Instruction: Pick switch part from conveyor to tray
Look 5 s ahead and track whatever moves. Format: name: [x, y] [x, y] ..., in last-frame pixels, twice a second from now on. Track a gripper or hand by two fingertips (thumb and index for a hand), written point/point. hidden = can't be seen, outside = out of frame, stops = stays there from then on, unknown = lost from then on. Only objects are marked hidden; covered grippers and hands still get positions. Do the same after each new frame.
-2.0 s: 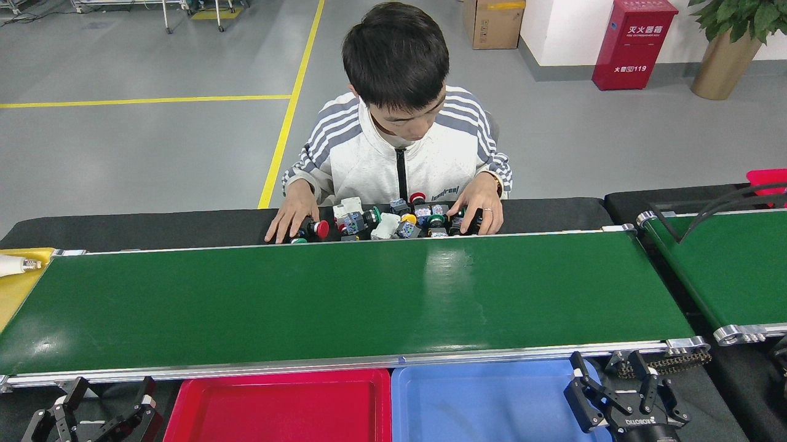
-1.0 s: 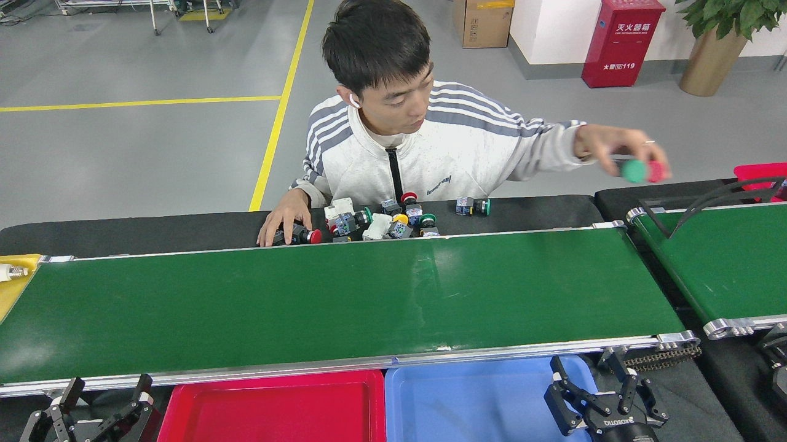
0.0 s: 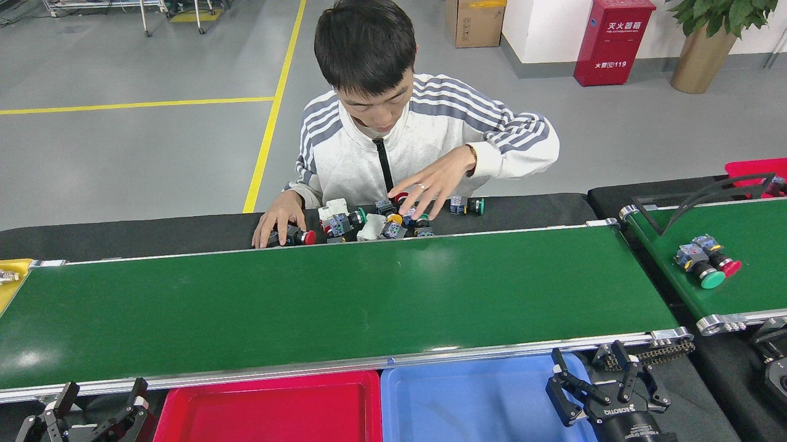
green push-button switch: [698, 265] [623, 285] [600, 289] [575, 291] [552, 292] [509, 296] [392, 320] hidden hidden hidden hidden
red push-button switch: [717, 255] [667, 264] [620, 284] [594, 286] [571, 286] [529, 288] [407, 303] [307, 412] [286, 432] stops
red push-button switch: [392, 231] [445, 226] [475, 222] [660, 225] [728, 272] [688, 277] [624, 292] [599, 299] [569, 299] [548, 302] [519, 304]
green push-button switch: [423, 227] [462, 224] [488, 221] [652, 219] [723, 258] [701, 261] [639, 278] [614, 286] [585, 286] [564, 290] [537, 292]
red push-button switch: [406, 206] [406, 207] [406, 207] [407, 207] [409, 207] [414, 210] [424, 220] [632, 205] [701, 255] [665, 290] [622, 301]
green push-button switch: [467, 206] [467, 206] [475, 200] [479, 198] [483, 198] [478, 202] [439, 211] [661, 201] [732, 248] [712, 266] [659, 292]
green push-button switch: [348, 221] [348, 221] [348, 221] [348, 221] [350, 221] [354, 221] [351, 221] [356, 221] [353, 221] [356, 221] [380, 221]
white circuit breaker: [371, 228] [375, 228] [375, 228] [376, 228] [378, 228] [381, 228] [379, 228] [385, 227] [380, 228] [385, 228] [398, 227]
hand on the left: [304, 231]/[282, 244] [304, 231]/[282, 244] [304, 231]/[282, 244] [305, 231]/[282, 244] [307, 231]/[285, 243] [309, 230]/[288, 243] [308, 230]/[287, 242] [313, 229]/[291, 241] [309, 229]/[287, 243] [313, 228]/[291, 241] [316, 226]/[299, 236]
hand on the right: [390, 194]/[401, 214] [429, 231]/[441, 234] [460, 230]/[482, 231] [629, 222]/[651, 234] [647, 244]/[665, 259] [453, 208]/[472, 219] [424, 215]/[445, 226] [616, 211]/[650, 213] [693, 224]/[737, 236] [386, 188]/[389, 199] [385, 206]/[393, 212]
robot's right gripper: [616, 344]/[560, 351] [619, 347]/[563, 353] [621, 323]/[567, 328] [612, 309]/[560, 311] [588, 295]/[540, 294] [535, 286]/[532, 286] [407, 295]/[406, 296] [322, 373]/[296, 426] [573, 349]/[524, 348] [596, 331]/[544, 324] [561, 312]/[512, 309]

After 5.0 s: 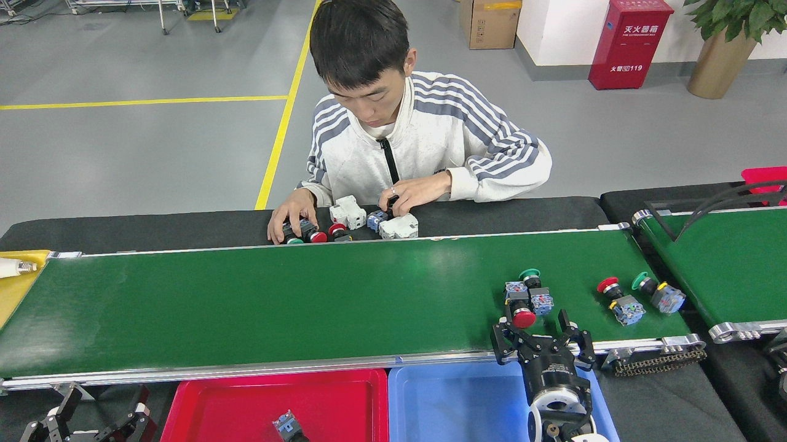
red push-button switch: [290, 430] [294, 428] [295, 428] [294, 429] [273, 440] stops
red push-button switch: [519, 304] [501, 299] [476, 295] [381, 331] [315, 437] stops
green push-button switch: [536, 292] [518, 290] [494, 286] [393, 308] [317, 410] stops
red push-button switch: [621, 301] [598, 305] [576, 306] [548, 307] [523, 308] [493, 309] [468, 310] [443, 311] [429, 315] [348, 415] [350, 430]
green push-button switch: [658, 292] [634, 300] [612, 301] [584, 302] [560, 303] [530, 305] [505, 307] [482, 301] [460, 290] [441, 289] [413, 290]
yellow push-button switch: [395, 209] [453, 182] [768, 243] [724, 272] [683, 278] [630, 297] [600, 304] [574, 306] [549, 306] [519, 307] [490, 308]
green push-button switch: [380, 221] [455, 201] [782, 248] [753, 264] [717, 268] [664, 290] [637, 299] [612, 301] [588, 302] [559, 303] [529, 303]
white circuit breaker: [348, 212] [352, 212] [354, 212] [354, 212] [380, 215] [677, 257] [745, 271] [710, 275] [673, 289] [648, 296] [620, 296]
white circuit breaker: [398, 227] [429, 228] [432, 228] [430, 228] [430, 228] [429, 228] [430, 228] [449, 225] [629, 205] [747, 270] [717, 273]
hand on the right: [385, 206]/[393, 212] [455, 175]/[451, 193] [732, 244]/[757, 244] [418, 186]/[428, 204] [368, 206]/[368, 222] [667, 253]/[690, 262] [528, 235]/[551, 242] [431, 228]/[451, 231] [611, 189]/[641, 196] [728, 256]/[777, 256] [363, 217]/[364, 232]
robot's right gripper: [561, 312]/[511, 309] [545, 301]/[497, 298] [492, 291]/[490, 292] [394, 322]/[363, 348] [386, 356]/[349, 399] [585, 360]/[531, 356] [504, 326]/[454, 335] [470, 302]/[428, 311] [432, 301]/[431, 301] [362, 365]/[316, 404] [546, 357]/[493, 362]

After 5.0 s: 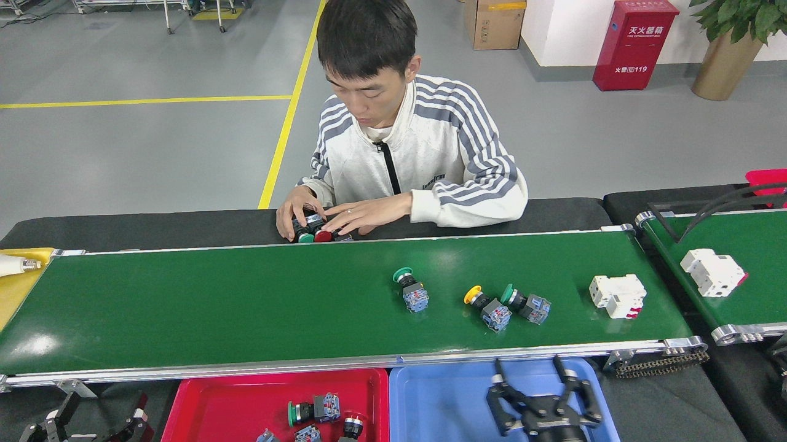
red push-button switch: [309, 438] [312, 437] [315, 437] [317, 436] [320, 435] [318, 435] [314, 437] [291, 440] [290, 440] [295, 440] [302, 438]
green push-button switch: [314, 410] [317, 408] [321, 407] [323, 405] [326, 404] [324, 405] [319, 405] [291, 415] [291, 414] [298, 409] [306, 408]
green push-button switch: [411, 290] [388, 290] [364, 291] [340, 291] [320, 291] [292, 292] [259, 294] [194, 313] [167, 315] [149, 310] [165, 333]
yellow push-button switch: [487, 308] [463, 311] [439, 311] [413, 312] [378, 302] [349, 301] [319, 303] [256, 316] [231, 318] [212, 316] [203, 312]
green push-button switch: [526, 303] [502, 305] [478, 306] [453, 307] [420, 306] [389, 317] [320, 412] [307, 424] [311, 421] [318, 416] [325, 415]
white circuit breaker: [617, 296] [596, 298] [572, 300] [548, 302] [528, 303] [499, 303] [467, 303] [406, 303] [381, 305] [361, 306] [345, 308]
white circuit breaker: [713, 273] [655, 289] [637, 292] [614, 295] [593, 297] [565, 297] [531, 296] [470, 291] [444, 292] [425, 295] [439, 288]
red push-button switch: [317, 228] [332, 216] [456, 222] [767, 227] [744, 258] [713, 261] [662, 287] [591, 276] [566, 277] [552, 283] [538, 288]
red push-button switch: [339, 233] [344, 229] [343, 226] hidden [778, 275] [746, 273] [684, 276] [605, 259] [580, 261] [566, 267] [554, 273]
green push-button switch: [304, 230] [327, 224] [323, 221] hidden hidden [774, 285] [727, 283] [633, 273] [605, 276] [590, 283] [577, 289]
hand on the left: [325, 216]/[305, 226] [317, 205]/[319, 220] [304, 202]/[304, 218] [303, 200]/[305, 214] [305, 203]/[310, 217] [409, 182]/[411, 188] [417, 193]/[428, 199] [377, 184]/[389, 194] [372, 172]/[385, 183] [382, 174]/[394, 184] [393, 175]/[404, 184]
hand on the right: [326, 212]/[322, 230] [321, 214]/[323, 234] [446, 216]/[463, 226] [763, 211]/[785, 221] [709, 205]/[755, 208] [423, 189]/[420, 200] [459, 199]/[445, 204] [382, 179]/[373, 192] [364, 172]/[353, 186] [372, 174]/[362, 187] [384, 175]/[373, 188]
robot's left gripper: [81, 396]/[143, 396] [82, 395]/[144, 395] [81, 395]/[143, 395] [82, 393]/[144, 393] [83, 388]/[145, 388] [80, 386]/[143, 388] [133, 354]/[190, 361] [146, 340]/[202, 343] [138, 312]/[190, 309] [148, 303]/[170, 299] [180, 323]/[185, 324]
robot's right gripper: [572, 359]/[517, 360] [546, 298]/[503, 317] [515, 318]/[480, 345] [491, 300]/[457, 326] [403, 306]/[394, 313] [377, 320]/[376, 321] [341, 373]/[309, 424] [523, 324]/[470, 326] [506, 315]/[454, 319] [434, 294]/[425, 295] [443, 293]/[440, 293]

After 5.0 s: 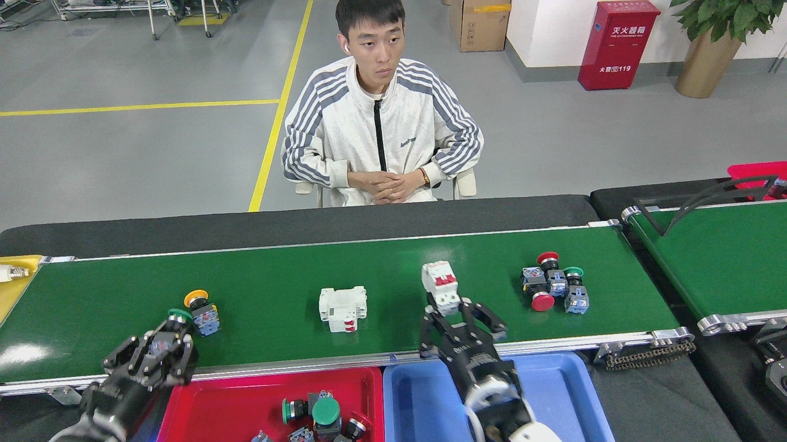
red push-button switch: [262, 440] hidden hidden hidden hidden [280, 436] [288, 432] hidden hidden hidden hidden
red push-button switch: [303, 438] [293, 441] [293, 441] [296, 440] [304, 438] [318, 434] [326, 432] [318, 434] [301, 438] [290, 440] [285, 441]
green push-button switch: [306, 408] [296, 414] [296, 414] [300, 411] [308, 406] [324, 398] [333, 395] [325, 397] [310, 398] [295, 403] [288, 406]
red push-button switch: [352, 430] [343, 433] [343, 433] [346, 431] [353, 429] [365, 425] [371, 425] [363, 426] [350, 429] [338, 431] [334, 433]
green push-button switch: [167, 335] [225, 431] [237, 435] [242, 434] [246, 430] [256, 422] [266, 419] [260, 423] [247, 430] [234, 436] [229, 438]
yellow push-button switch: [202, 312] [156, 325] [129, 327] [104, 327] [98, 319] [144, 314] [221, 359] [234, 407] [214, 419] [198, 431] [192, 433]
green push-button switch: [326, 415] [315, 421] [316, 421] [319, 418] [327, 414] [342, 408] [350, 406] [341, 409] [325, 414] [311, 420] [305, 423]
white circuit breaker: [343, 308] [303, 314] [275, 317] [250, 318] [238, 315] [233, 306] [218, 300] [177, 308] [126, 322] [70, 342] [37, 346]
white circuit breaker: [440, 287] [530, 392] [533, 412] [537, 413] [546, 414] [561, 419] [569, 422] [560, 420] [544, 414] [527, 408] [521, 406]
red push-button switch: [536, 289] [499, 289] [474, 292] [449, 294] [437, 295] [428, 291] [363, 329] [291, 385] [277, 405] [260, 414] [254, 417]
red push-button switch: [553, 274] [516, 273] [491, 276] [467, 278] [454, 278] [444, 273] [429, 268] [394, 268] [350, 270] [303, 277] [266, 282]
green push-button switch: [575, 290] [536, 289] [512, 292] [488, 294] [478, 290] [476, 283] [460, 285] [421, 286] [376, 287] [331, 293] [294, 298]
hand on the left: [393, 176]/[405, 184] [379, 173]/[391, 183] [379, 172]/[391, 183] [383, 172]/[395, 182] [394, 172]/[406, 183] [417, 173]/[428, 184] [430, 172]/[443, 183] [419, 172]/[431, 183] [397, 172]/[409, 182] [371, 174]/[383, 184] [362, 175]/[374, 185]
hand on the right: [385, 176]/[374, 188] [371, 173]/[360, 185] [371, 172]/[360, 185] [375, 172]/[365, 185] [386, 173]/[376, 186] [409, 174]/[398, 186] [423, 173]/[412, 185] [412, 173]/[401, 185] [389, 172]/[378, 185] [365, 174]/[355, 188] [356, 175]/[345, 189]
robot's left gripper: [183, 336]/[188, 337] [186, 401]/[231, 423] [59, 404]/[124, 389] [59, 350]/[119, 339] [78, 324]/[116, 315] [166, 298]/[168, 298] [207, 371]/[246, 397] [140, 351]/[191, 361] [80, 354]/[135, 354] [45, 368]/[101, 361] [22, 356]/[56, 348]
robot's right gripper: [456, 300]/[453, 301] [562, 387]/[515, 411] [561, 342]/[508, 345] [464, 317]/[412, 324] [458, 298]/[410, 304] [440, 289]/[432, 290] [375, 307]/[375, 307] [331, 365]/[282, 405] [551, 317]/[496, 317] [629, 312]/[574, 316] [623, 318]/[570, 325]

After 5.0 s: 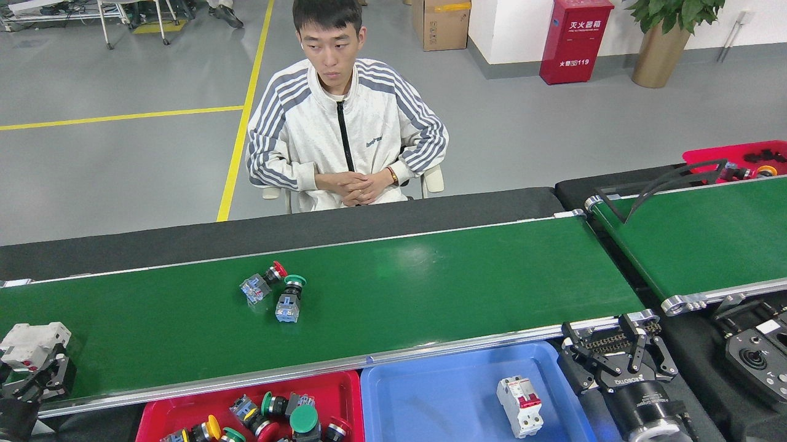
red push-button switch: [284, 441] [286, 441] [290, 441] [299, 440] [301, 440] [301, 440] [301, 440] [294, 441] [291, 441] [292, 441] [298, 441]
green push-button switch: [288, 406] [289, 406] [294, 404] [308, 399] [310, 399] [310, 399] [310, 399] [302, 401] [297, 403] [299, 403] [304, 400]
red push-button switch: [333, 433] [335, 433] [339, 431] [350, 430] [353, 430] [353, 430] [353, 430] [346, 431] [341, 431] [343, 432] [348, 431]
green push-button switch: [229, 438] [230, 438] [235, 437] [246, 433] [250, 432] [250, 432] [250, 432] [242, 434] [236, 436] [238, 436] [244, 433]
yellow push-button switch: [192, 433] [193, 433] [198, 432] [211, 425] [214, 422] [214, 422] [214, 422] [206, 426] [200, 429] [202, 429] [209, 425]
green push-button switch: [305, 424] [307, 423] [311, 422] [324, 416] [326, 416] [326, 416] [326, 416] [318, 419] [313, 420] [315, 420] [321, 419]
white circuit breaker: [34, 346] [48, 329] [102, 303] [327, 336] [430, 412] [429, 421] [429, 421] [422, 420] [417, 420] [419, 420] [425, 420]
white circuit breaker: [520, 406] [521, 406] [526, 408] [540, 413] [544, 414] [544, 414] [544, 414] [535, 411] [530, 408] [532, 409] [539, 413]
red push-button switch: [253, 417] [255, 417] [259, 416] [272, 409] [275, 408] [275, 408] [275, 408] [267, 411] [262, 414] [263, 414] [270, 412]
red push-button switch: [263, 282] [238, 286] [217, 287] [212, 281] [187, 283] [161, 285] [136, 287] [98, 294] [62, 302] [38, 303] [24, 298]
green push-button switch: [290, 298] [266, 302] [244, 304] [236, 301] [210, 302] [181, 305] [155, 307] [115, 313] [93, 318] [128, 351] [182, 423]
hand on the left: [362, 176]/[374, 185] [363, 175]/[375, 185] [368, 174]/[380, 184] [385, 172]/[398, 182] [389, 172]/[401, 182] [389, 172]/[401, 182] [389, 172]/[401, 182] [379, 173]/[392, 183] [372, 174]/[384, 183] [373, 174]/[385, 184] [382, 173]/[394, 182]
hand on the right: [355, 176]/[344, 189] [357, 175]/[346, 189] [362, 174]/[352, 188] [378, 172]/[367, 185] [381, 172]/[370, 185] [381, 172]/[370, 185] [381, 172]/[370, 185] [372, 173]/[362, 187] [365, 174]/[355, 187] [366, 174]/[357, 187] [374, 173]/[365, 186]
robot's left gripper: [25, 357]/[55, 350] [39, 355]/[48, 352] [94, 318]/[98, 318] [346, 360]/[350, 363] [392, 395]/[437, 440] [111, 353]/[171, 356] [40, 360]/[100, 359] [71, 322]/[122, 318] [80, 323]/[98, 320] [143, 326]/[147, 327] [178, 388]/[218, 419]
robot's right gripper: [623, 318]/[570, 325] [617, 303]/[563, 310] [617, 308]/[564, 315] [640, 304]/[585, 307] [640, 311]/[585, 314] [631, 322]/[577, 326] [628, 327]/[574, 331] [626, 324]/[572, 328] [607, 317]/[555, 323] [615, 317]/[562, 323] [625, 324]/[571, 328]

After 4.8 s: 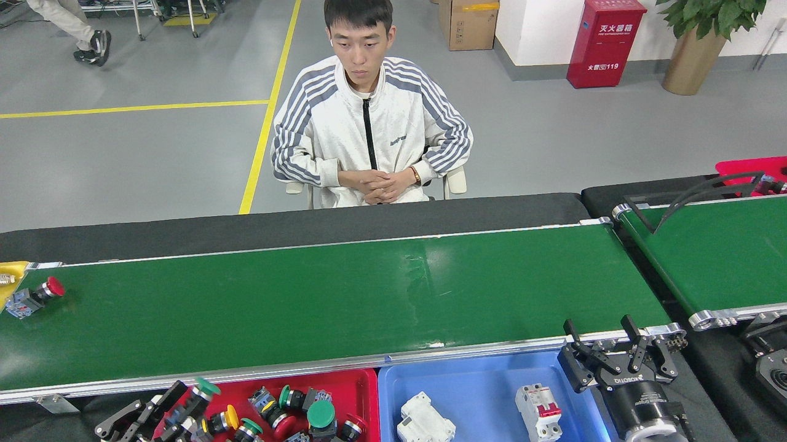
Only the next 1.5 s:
red push-button switch: [34, 297] [14, 300] hidden [1, 293]
green push-button switch: [189, 408] [173, 440] hidden hidden
robot's left gripper: [171, 387]/[212, 418] [72, 388]/[131, 393] [54, 409]/[119, 403] [49, 384]/[114, 380]

